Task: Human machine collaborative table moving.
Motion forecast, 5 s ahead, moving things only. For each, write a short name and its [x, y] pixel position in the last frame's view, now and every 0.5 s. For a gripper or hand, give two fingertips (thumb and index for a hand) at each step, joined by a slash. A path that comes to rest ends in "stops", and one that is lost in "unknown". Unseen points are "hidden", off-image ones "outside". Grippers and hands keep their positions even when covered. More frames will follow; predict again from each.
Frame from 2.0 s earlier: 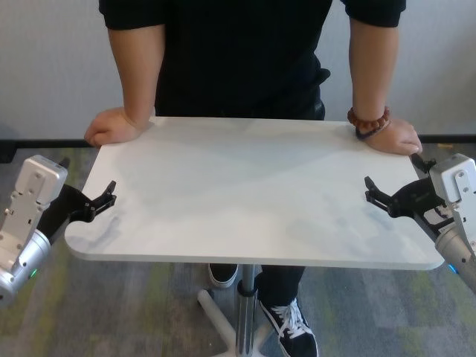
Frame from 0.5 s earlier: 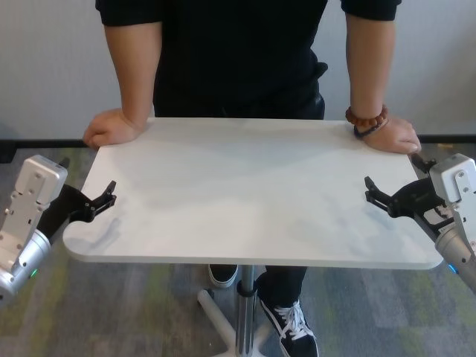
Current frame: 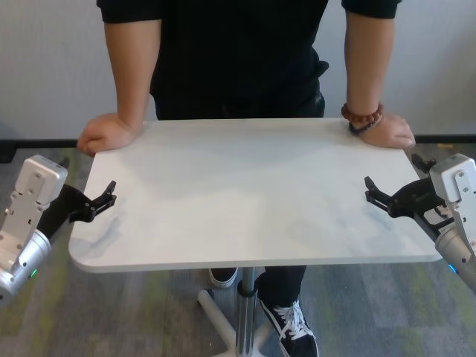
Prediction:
left gripper: [67, 159]/[114, 183] [65, 157]/[112, 183] [59, 178]/[100, 213] [53, 203]/[84, 252] [71, 234]/[94, 280] [85, 246]/[103, 289] [91, 242]/[109, 283] [98, 230]/[116, 269] [99, 222]/[117, 261] [101, 223]/[117, 261] [102, 226]/[117, 264]
right gripper: [414, 155]/[367, 178] [415, 155]/[367, 181] [404, 177]/[361, 213] [405, 213]/[376, 260] [396, 237]/[373, 285] [392, 235]/[371, 283] [388, 234]/[370, 279] [388, 229]/[371, 275] [386, 226]/[370, 271] [382, 227]/[368, 271] [382, 225]/[368, 270]
hand on the left: [88, 148]/[89, 155] [86, 149]/[88, 155] [86, 150]/[88, 157] [87, 151]/[88, 158] [87, 151]/[88, 158] [88, 150]/[89, 157] [89, 148]/[90, 155] [94, 142]/[94, 149] stops
hand on the right: [409, 144]/[413, 146] [408, 141]/[411, 145] [407, 141]/[411, 145] [406, 141]/[410, 145] [407, 141]/[410, 145] [408, 143]/[411, 146] [410, 145]/[413, 148] [415, 150]/[418, 154] stops

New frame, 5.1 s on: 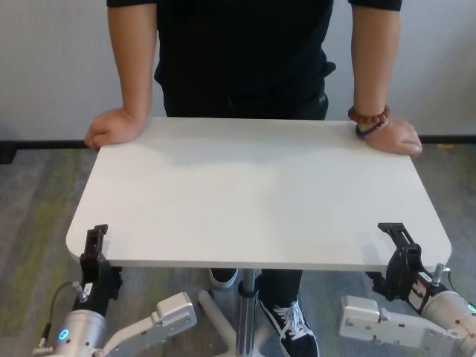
left gripper: [102, 227]/[118, 264] [103, 225]/[118, 263] [105, 225]/[120, 264] [112, 225]/[127, 263] [112, 226]/[128, 264] [112, 226]/[127, 264] [109, 227]/[125, 265] stops
right gripper: [382, 225]/[368, 269] [380, 226]/[367, 271] [381, 225]/[367, 269] [379, 225]/[367, 269] [371, 226]/[361, 268] [364, 227]/[357, 267] [366, 230]/[358, 269] [368, 228]/[360, 267] [369, 228]/[360, 266] stops
hand on the left: [95, 142]/[94, 149] [94, 142]/[94, 150] [94, 142]/[91, 146] [111, 135]/[100, 133] [120, 131]/[105, 128] [127, 129]/[108, 124] [127, 129]/[108, 125] [126, 129]/[110, 126] [126, 128]/[113, 125] stops
hand on the right: [416, 150]/[419, 155] [415, 152]/[419, 155] [413, 152]/[418, 153] [388, 145]/[410, 147] [389, 144]/[409, 148] [389, 143]/[408, 148] [388, 141]/[404, 144] [387, 140]/[402, 140] stops

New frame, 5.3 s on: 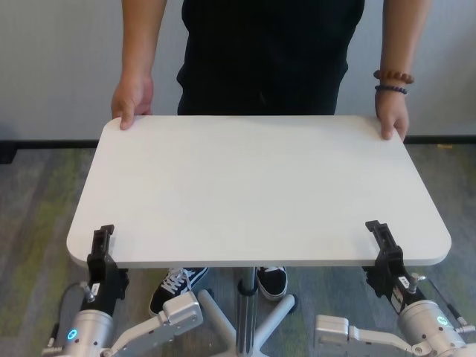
left gripper: [108, 227]/[124, 266] [108, 227]/[124, 266] [108, 227]/[124, 266] [108, 227]/[124, 266] [108, 227]/[124, 266] [108, 227]/[123, 264] [109, 229]/[122, 260] [111, 233]/[119, 253] stops
right gripper: [371, 223]/[361, 262] [371, 224]/[361, 262] [370, 224]/[361, 263] [370, 224]/[361, 263] [370, 224]/[361, 263] [370, 225]/[362, 261] [369, 228]/[363, 257] [369, 233]/[365, 251] stops

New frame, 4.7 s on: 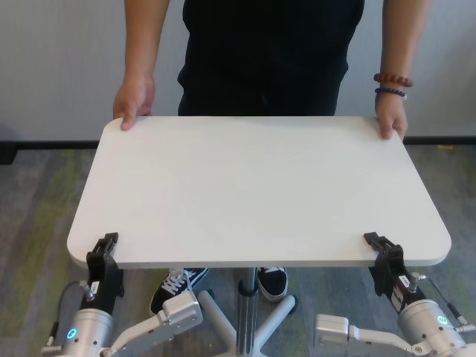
white rolling table: [255, 204] [255, 204] [255, 204] [255, 204] [255, 202] [254, 197] [250, 187] [248, 181] [247, 176] [246, 172] [245, 169]
left gripper: [112, 235]/[118, 251] [112, 236]/[118, 251] [112, 236]/[118, 251] [112, 236]/[118, 251] [112, 233]/[117, 248] [115, 227]/[119, 242] [124, 213]/[128, 228] [126, 206]/[129, 221] [125, 200]/[128, 215] [124, 194]/[128, 209] [125, 189]/[129, 203]
right gripper: [369, 235]/[366, 249] [369, 235]/[366, 249] [369, 235]/[366, 249] [369, 235]/[366, 249] [369, 232]/[366, 247] [368, 227]/[365, 242] [362, 217]/[359, 231] [360, 210]/[357, 224] [357, 203]/[354, 217] [353, 196]/[351, 210] [351, 192]/[349, 206]
hand on the left: [125, 129]/[116, 125] [125, 129]/[116, 125] [125, 129]/[116, 125] [125, 129]/[116, 125] [125, 127]/[117, 123] [123, 122]/[117, 118] [119, 111]/[114, 106] [118, 102]/[112, 98] [119, 97]/[112, 92] [119, 92]/[111, 86] [121, 88]/[112, 83]
hand on the right: [386, 138]/[402, 139] [386, 138]/[402, 140] [386, 138]/[402, 140] [386, 138]/[402, 140] [387, 137]/[403, 138] [389, 135]/[404, 135] [394, 127]/[403, 127] [394, 120]/[403, 120] [392, 113]/[400, 113] [390, 106]/[397, 106] [389, 102]/[395, 102]

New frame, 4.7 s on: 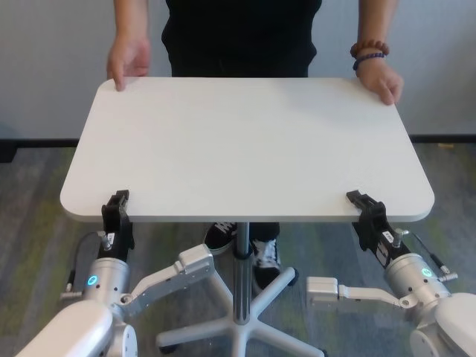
white rolling table: [245, 170] [245, 167] [242, 164] [241, 163] stops
left gripper: [123, 192]/[127, 206] [126, 187]/[129, 202] [129, 184]/[133, 198] [130, 181]/[134, 194] [125, 177]/[129, 190] [121, 175]/[126, 188] [120, 175]/[124, 189] [121, 179]/[125, 192] stops
right gripper: [352, 193]/[350, 208] [351, 190]/[349, 205] [347, 187]/[344, 202] [344, 182]/[342, 197] [343, 178]/[340, 191] [341, 175]/[338, 188] [339, 175]/[337, 189] [338, 179]/[336, 192] [337, 180]/[335, 193] stops
hand on the left: [120, 90]/[111, 84] [122, 86]/[113, 82] [120, 83]/[112, 78] [121, 82]/[112, 77] [122, 79]/[114, 75] [122, 78]/[114, 74] [122, 78]/[114, 74] [122, 80]/[114, 76] [123, 81]/[113, 76] stops
hand on the right: [389, 103]/[396, 103] [388, 102]/[395, 101] [384, 100]/[391, 100] [382, 97]/[389, 97] [380, 94]/[387, 94] [377, 92]/[385, 92] [375, 93]/[383, 92] [374, 95]/[382, 94] stops

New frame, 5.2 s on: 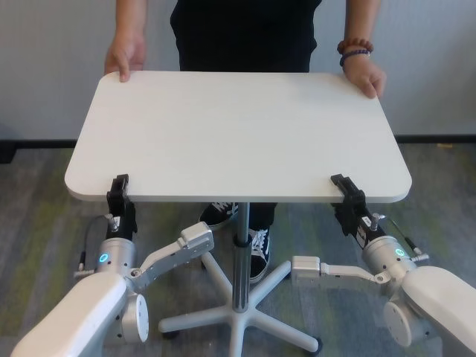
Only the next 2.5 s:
left gripper: [123, 176]/[129, 195] [120, 173]/[131, 202] [111, 178]/[126, 212] [96, 191]/[121, 226] [92, 204]/[125, 236] [87, 217]/[130, 247]
right gripper: [335, 176]/[332, 196] [336, 174]/[330, 205] [341, 182]/[335, 218] [346, 192]/[333, 230] [341, 190]/[313, 227] [336, 188]/[293, 225]
hand on the left: [124, 80]/[109, 78] [127, 82]/[110, 81] [129, 85]/[112, 83] [130, 90]/[110, 89] [125, 100]/[100, 99] [120, 110]/[91, 109]
hand on the right: [372, 97]/[380, 96] [374, 96]/[382, 96] [375, 96]/[383, 97] [374, 99]/[383, 100] [374, 101]/[385, 104] [375, 103]/[386, 107]

